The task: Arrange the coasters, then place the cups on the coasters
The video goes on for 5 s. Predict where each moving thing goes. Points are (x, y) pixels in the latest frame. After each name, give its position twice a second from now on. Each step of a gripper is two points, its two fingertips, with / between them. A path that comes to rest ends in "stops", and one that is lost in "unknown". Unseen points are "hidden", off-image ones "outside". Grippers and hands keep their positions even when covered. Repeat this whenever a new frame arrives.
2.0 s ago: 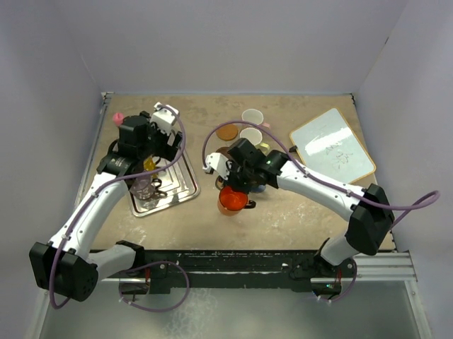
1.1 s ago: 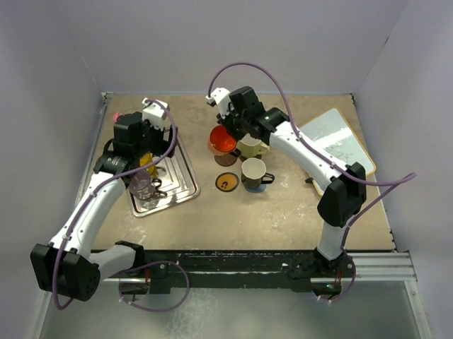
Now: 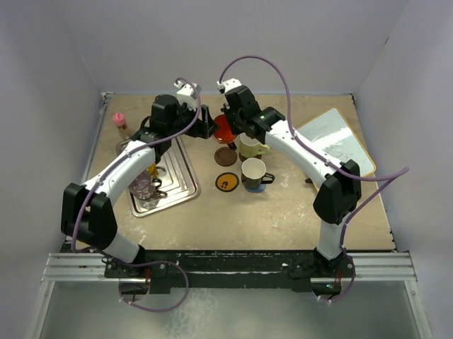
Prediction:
orange mug: (224, 131) (219, 133) (219, 136) (214, 131) (218, 120) (225, 120) (227, 123) stops
robot's left gripper: (204, 123)/(219, 127) (211, 121)/(217, 123) (213, 126)/(214, 127) (205, 121)/(206, 122) (207, 110)/(209, 111) (218, 113)/(219, 114) (219, 115)/(221, 116) (220, 116)/(222, 117) (220, 117)/(221, 117) (219, 117)/(221, 117) (217, 114)/(225, 116)
robot's right gripper: (234, 124)/(235, 124) (229, 127)/(230, 126) (226, 130)/(227, 129) (219, 129)/(228, 124) (248, 118)/(260, 112) (272, 138)/(287, 129) (280, 148)/(295, 139) (281, 151)/(296, 142) stops

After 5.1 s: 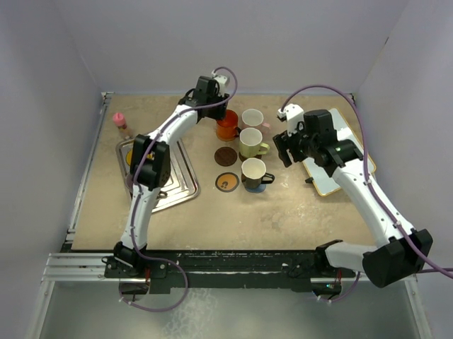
yellow mug: (143, 162) (143, 162) (143, 162) (143, 162) (144, 161) (144, 160) (146, 153) (159, 142) (191, 134) (213, 140) (219, 144)
robot's left gripper: (216, 113)/(225, 115) (169, 98)/(183, 103) (127, 141)/(142, 144) (123, 154)/(134, 155) (130, 161)/(135, 161) (134, 161)/(135, 161) (133, 153)/(135, 153) (149, 139)/(150, 140) (184, 127)/(185, 128) (208, 133)/(209, 135) (218, 139)/(219, 140)
robot's right gripper: (280, 155)/(297, 144) (285, 161)/(307, 147) (284, 161)/(305, 147) (283, 161)/(304, 147) (283, 162)/(304, 147) (283, 163)/(303, 148) (283, 163)/(303, 148) (285, 162)/(306, 148) (287, 161)/(309, 147) stops

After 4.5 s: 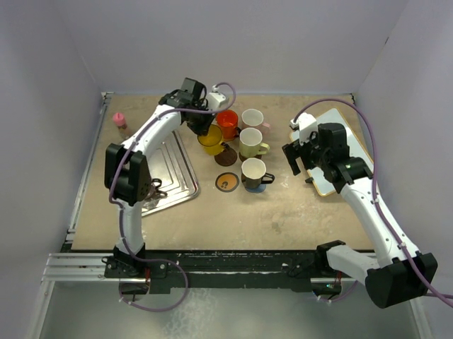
yellow mug: (212, 140) (218, 144) (224, 148) stops
robot's left gripper: (207, 133)/(208, 134) (218, 139)/(219, 140) (221, 142)/(222, 143) (221, 142)/(222, 143) (222, 141)/(224, 143) (220, 138)/(224, 143) (198, 135)/(205, 145) (144, 148)/(158, 156) (126, 175)/(140, 179) (130, 177)/(139, 179) (135, 180)/(137, 180)

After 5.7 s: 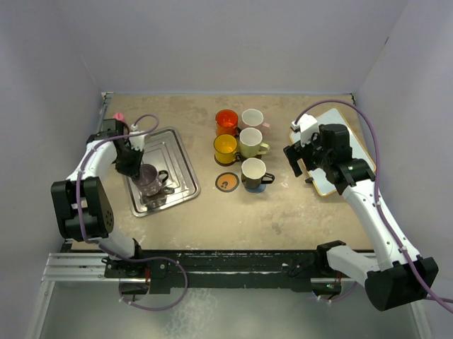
translucent purple mug: (148, 179) (164, 168) (184, 163) (206, 168) (219, 174) (223, 175) (225, 176) stops
robot's left gripper: (138, 177)/(140, 178) (155, 164)/(157, 165) (178, 154)/(179, 155) (201, 162)/(202, 163) (213, 166)/(214, 167) (216, 167)/(217, 168) (220, 166)/(221, 167) (221, 168)/(222, 169) stops

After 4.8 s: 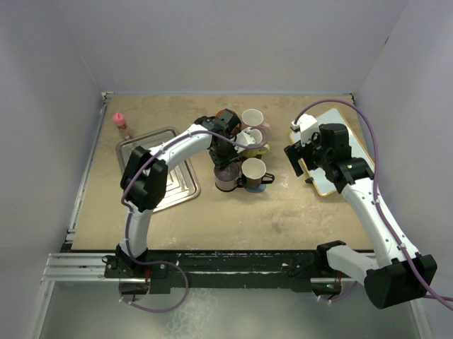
robot's left gripper: (222, 165)/(224, 170) (214, 158)/(218, 165) (179, 132)/(190, 143) (135, 122)/(160, 131) (118, 136)/(145, 138) (122, 140)/(148, 141) (108, 137)/(137, 138) stops
robot's right gripper: (293, 162)/(314, 147) (293, 162)/(315, 147) (294, 160)/(317, 146) (299, 159)/(323, 146) (305, 156)/(331, 146) (315, 154)/(343, 147) (321, 152)/(351, 146) stops

